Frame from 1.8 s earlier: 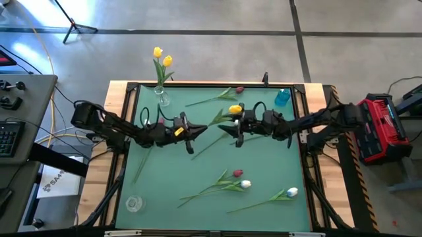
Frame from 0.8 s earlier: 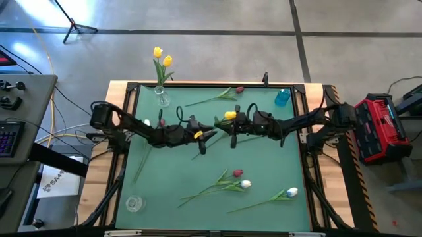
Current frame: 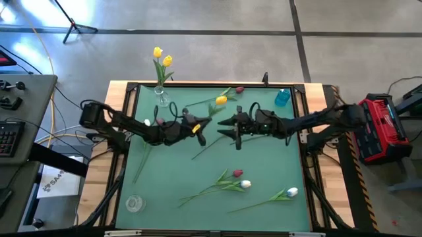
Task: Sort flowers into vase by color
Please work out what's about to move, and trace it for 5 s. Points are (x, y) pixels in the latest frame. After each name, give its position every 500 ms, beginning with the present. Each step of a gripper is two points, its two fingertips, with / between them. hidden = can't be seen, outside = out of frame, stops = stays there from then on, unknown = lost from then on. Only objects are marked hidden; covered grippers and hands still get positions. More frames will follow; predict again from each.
yellow tulip: (212, 113) (178, 84) (156, 74) (142, 66) (144, 63) (151, 65) (157, 75) stops
robot's left gripper: (211, 118)/(211, 118) (182, 91)/(182, 91) (158, 77)/(158, 77) (150, 70)/(150, 70) (152, 67)/(152, 67) (156, 69)/(158, 70) (152, 73)/(159, 75) (152, 78)/(159, 83) (164, 96)/(168, 103) (178, 122)/(180, 130) (195, 134)/(197, 141)
robot's right gripper: (218, 130)/(218, 123) (219, 131)/(221, 123) (217, 133)/(219, 125) (216, 132)/(219, 124) (216, 132)/(219, 124) (218, 133)/(220, 126) (223, 131)/(226, 124) (244, 133)/(248, 126) (250, 135)/(255, 129) (244, 140)/(248, 134) (243, 139)/(247, 132)

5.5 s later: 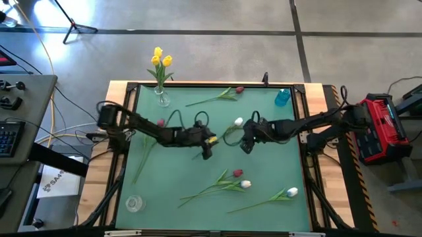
white tulip: (221, 137) (221, 137) (221, 136) (221, 129) (221, 119) (223, 116) (228, 117) (235, 112) (242, 107) (274, 86) (294, 75)
robot's left gripper: (216, 136)/(218, 142) (220, 134)/(221, 138) (217, 139)/(217, 139) (217, 128)/(217, 128) (214, 115)/(214, 115) (221, 119)/(221, 119) (225, 123)/(225, 123) (225, 125)/(225, 125) (221, 125)/(222, 129) (217, 133)/(219, 137) (218, 127)/(220, 131)
robot's right gripper: (242, 138)/(247, 132) (243, 135)/(247, 128) (240, 129)/(245, 123) (245, 121)/(252, 115) (236, 127)/(241, 121) (232, 123)/(235, 116) (222, 125)/(224, 117) (223, 121)/(224, 118) (233, 108)/(233, 108) (278, 79)/(278, 79) (295, 72)/(295, 72)

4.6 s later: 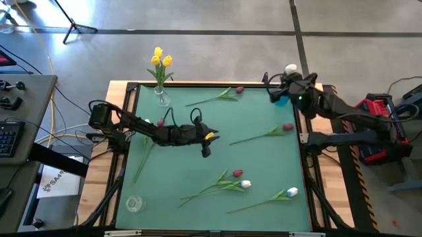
white tulip: (282, 82) (294, 74) (295, 72) (292, 74) (284, 78) (281, 80) stops
robot's left gripper: (218, 132)/(220, 136) (218, 127)/(220, 131) (218, 128)/(220, 131) (218, 128)/(219, 132) (217, 127)/(219, 131) (214, 124)/(216, 127) (183, 128)/(186, 130) (155, 135)/(159, 137) (146, 143)/(150, 145) (147, 140)/(151, 142) (140, 144)/(144, 147)
robot's right gripper: (283, 76)/(283, 76) (296, 71)/(296, 71) (296, 68)/(296, 68) (293, 75)/(293, 75) (287, 76)/(293, 74) (282, 78)/(291, 74) (254, 109)/(259, 103) (243, 134)/(246, 127) (240, 139)/(243, 132) (238, 131)/(242, 124) (239, 111)/(242, 106)

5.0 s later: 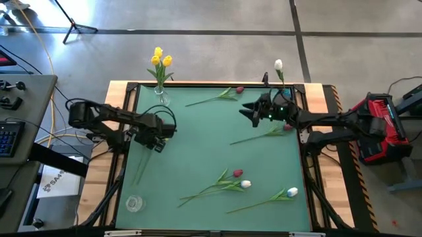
white tulip: (144, 147) (153, 143) (171, 131) (189, 120) (207, 116) (220, 119) (226, 119) (226, 121) (227, 121) (237, 108) (263, 93)
robot's left gripper: (140, 144)/(144, 147) (145, 144)/(145, 144) (154, 137)/(154, 137) (189, 122)/(189, 122) (212, 118)/(212, 119) (225, 126)/(225, 126) (229, 126)/(229, 126) (228, 129)/(228, 129) (228, 129)/(228, 129) (227, 125)/(228, 127) (214, 116)/(216, 119)
robot's right gripper: (239, 111)/(242, 106) (236, 108)/(239, 104) (235, 102)/(237, 101) (230, 121)/(229, 116) (228, 116)/(229, 111) (227, 128)/(227, 121) (226, 127)/(226, 122) (223, 124)/(223, 120) (223, 127)/(223, 124) (224, 121)/(224, 121) (263, 91)/(263, 91)

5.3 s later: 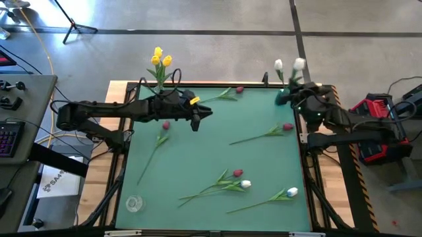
white tulip: (293, 80) (305, 68) (303, 62) (298, 67) (291, 73) (284, 77) (279, 77) stops
robot's left gripper: (211, 110)/(212, 112) (210, 105)/(211, 107) (210, 105)/(211, 107) (209, 102)/(210, 103) (205, 109)/(206, 111) (205, 113)/(206, 115) (207, 122)/(207, 125) (211, 141)/(211, 144) (222, 153)/(222, 155) (221, 154)/(222, 157) (221, 157)/(221, 160)
robot's right gripper: (291, 78)/(291, 78) (303, 68)/(303, 68) (301, 61)/(301, 61) (297, 68)/(297, 68) (292, 70)/(297, 70) (295, 71)/(299, 71) (274, 93)/(275, 93) (260, 141)/(263, 139) (274, 181)/(275, 176) (271, 198)/(269, 191) (269, 202)/(268, 196)

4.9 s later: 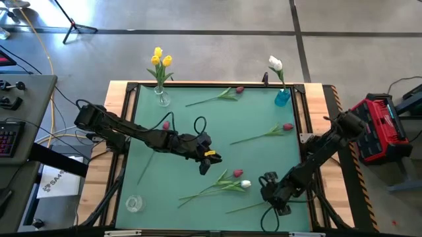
white tulip: (268, 200) (268, 197) (267, 187) (259, 170) (250, 155) (246, 148) (244, 133) (242, 101) (243, 92) (245, 96) (247, 100)
robot's left gripper: (221, 157)/(222, 160) (220, 157)/(221, 160) (222, 155)/(223, 157) (224, 158)/(224, 162) (220, 159)/(221, 164) (221, 160)/(221, 161) (223, 142)/(223, 142) (230, 118)/(230, 118) (229, 115)/(229, 115) (229, 119)/(229, 119) (229, 123)/(229, 123)
robot's right gripper: (269, 202)/(267, 196) (269, 196)/(269, 196) (271, 188)/(271, 187) (254, 163)/(253, 163) (240, 153)/(240, 153) (238, 149)/(238, 149) (238, 133)/(240, 127) (232, 119)/(235, 116) (231, 110)/(232, 108) (234, 99)/(236, 97) (236, 100)/(236, 100)

